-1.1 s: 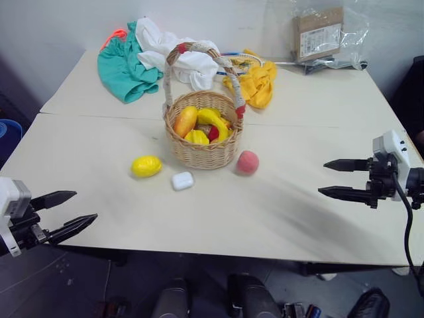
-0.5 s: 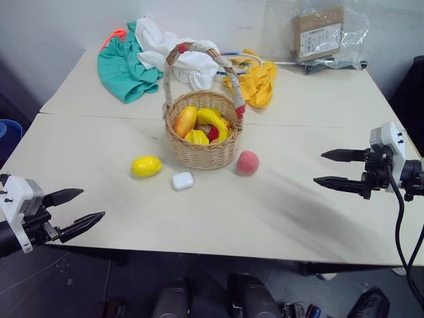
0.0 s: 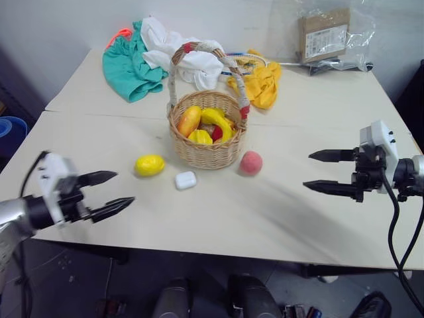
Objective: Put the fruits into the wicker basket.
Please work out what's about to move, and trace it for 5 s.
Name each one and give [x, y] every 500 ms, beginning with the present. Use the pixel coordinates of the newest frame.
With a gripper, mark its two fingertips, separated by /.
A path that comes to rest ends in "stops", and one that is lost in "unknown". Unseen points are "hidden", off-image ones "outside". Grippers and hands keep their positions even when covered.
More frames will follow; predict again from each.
white earbud case: [185, 180] [182, 180] [189, 183] [168, 192] [48, 204] [44, 207] [41, 210] hidden hidden hidden hidden
yellow lemon: [150, 165] [146, 166] [151, 164] [151, 159] [153, 161] [149, 162] [146, 163] [146, 163] [164, 134] [186, 97] [184, 109]
left gripper: [118, 174]/[135, 198] [178, 165]/[189, 187] [188, 175]/[194, 191] [167, 185]/[174, 199] [48, 203]/[60, 203] [84, 178]/[95, 189] [120, 152]/[129, 175] [144, 152]/[151, 175] [163, 126]/[173, 147] [183, 93]/[195, 115] [176, 110]/[186, 138]
right gripper: [308, 156]/[302, 184] [278, 162]/[272, 195] [278, 165]/[271, 197] [266, 155]/[260, 189] [243, 146]/[241, 181] [248, 147]/[244, 181] [252, 148]/[247, 182] [255, 151]/[247, 186] [255, 149]/[245, 184] [254, 148]/[242, 181] [254, 145]/[241, 170]

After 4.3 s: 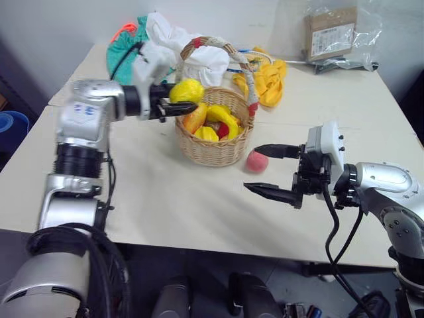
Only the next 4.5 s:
yellow lemon: [187, 93] [184, 104] [182, 116] [180, 125] [180, 125] [179, 125] [178, 124] [190, 117] [221, 102] [273, 96]
pink peach: [257, 161] [251, 159] [245, 158] [240, 156] [241, 159] [208, 116] [203, 123] [214, 129] [241, 120] [287, 119]
wicker basket with fruit: [215, 117] [210, 118] [204, 118] [199, 118] [199, 118] [198, 117] [197, 117] [208, 111] [240, 98] [295, 96]
left gripper: [185, 87]/[198, 106] [178, 103]/[190, 129] [171, 120]/[181, 151] [165, 131]/[174, 167] [161, 124]/[172, 159] [137, 115]/[154, 145] [133, 112]/[152, 141] [142, 111]/[161, 139] [152, 105]/[169, 135] [164, 101]/[180, 131]
right gripper: [254, 150]/[243, 185] [254, 147]/[241, 174] [255, 144]/[240, 164] [251, 144]/[235, 158] [245, 152]/[228, 165] [209, 114]/[190, 124] [226, 107]/[206, 120] [258, 103]/[239, 116] [287, 86]/[274, 94] [337, 80]/[331, 86]

